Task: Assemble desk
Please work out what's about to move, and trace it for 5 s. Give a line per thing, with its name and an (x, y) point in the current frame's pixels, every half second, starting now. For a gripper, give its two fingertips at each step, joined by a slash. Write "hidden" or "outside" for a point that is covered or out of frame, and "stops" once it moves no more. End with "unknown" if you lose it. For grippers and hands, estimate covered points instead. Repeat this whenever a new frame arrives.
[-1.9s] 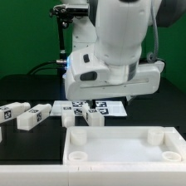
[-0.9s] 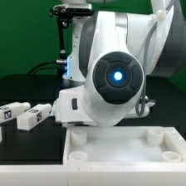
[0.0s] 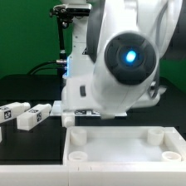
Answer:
white desk leg: (104, 110) (121, 93) (140, 85) (145, 94) (161, 95) (163, 106) (173, 116) (177, 119) (175, 122) (174, 124) (174, 124)
gripper: (102, 104)/(114, 102) (102, 97)/(115, 95) (135, 79)/(150, 77) (139, 83)/(155, 81) (151, 74)/(168, 73) (161, 88)/(179, 86) (166, 98)/(183, 96) (169, 100)/outside (168, 106)/(184, 105) (165, 107)/outside (156, 100)/outside

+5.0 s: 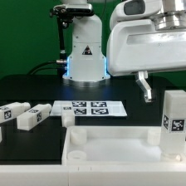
gripper: (156, 100)/outside (163, 111)/outside (168, 112)/outside (166, 110)/(183, 112) (167, 109)/(178, 112) (156, 109)/outside (154, 110)/outside (163, 111)/(184, 108) (165, 113)/(184, 113) (163, 111)/(176, 115) (167, 111)/(173, 115)

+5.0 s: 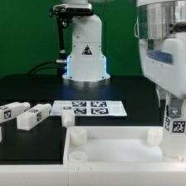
gripper: (167, 111)/(173, 115) (165, 109)/(180, 117) (157, 110)/outside (159, 112)/outside (167, 112)/(184, 113) (177, 111)/(184, 116) (172, 110)/outside (164, 111)/outside (159, 114)/outside (168, 113)/outside (170, 112)/(181, 116)

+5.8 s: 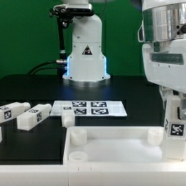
gripper: (172, 111)/(184, 117) (165, 107)/outside (157, 111)/outside (168, 111)/(184, 112) (172, 110)/(182, 114) (176, 110)/(179, 115) (164, 109)/outside (158, 109)/outside (160, 112)/outside (169, 110)/(184, 113) (176, 110)/(183, 114)

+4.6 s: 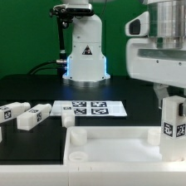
gripper: (169, 110)/(183, 113) (177, 110)/(182, 115) (182, 110)/(180, 113) (173, 107)/(184, 113) (162, 109)/outside (158, 114)/outside (163, 114)/(178, 116) (167, 112)/(172, 116) (171, 111)/(170, 116) (170, 104)/(170, 113) (172, 88)/(176, 95)

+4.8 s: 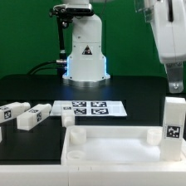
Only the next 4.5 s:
gripper: (174, 84)/(177, 90) (170, 87)/(175, 94) (140, 78)/(160, 79) (118, 92)/(145, 92) (102, 98)/(133, 99) (77, 100)/(108, 98) (71, 104)/(101, 102) (53, 114)/(80, 111) (53, 118)/(80, 116) (60, 118)/(75, 117)

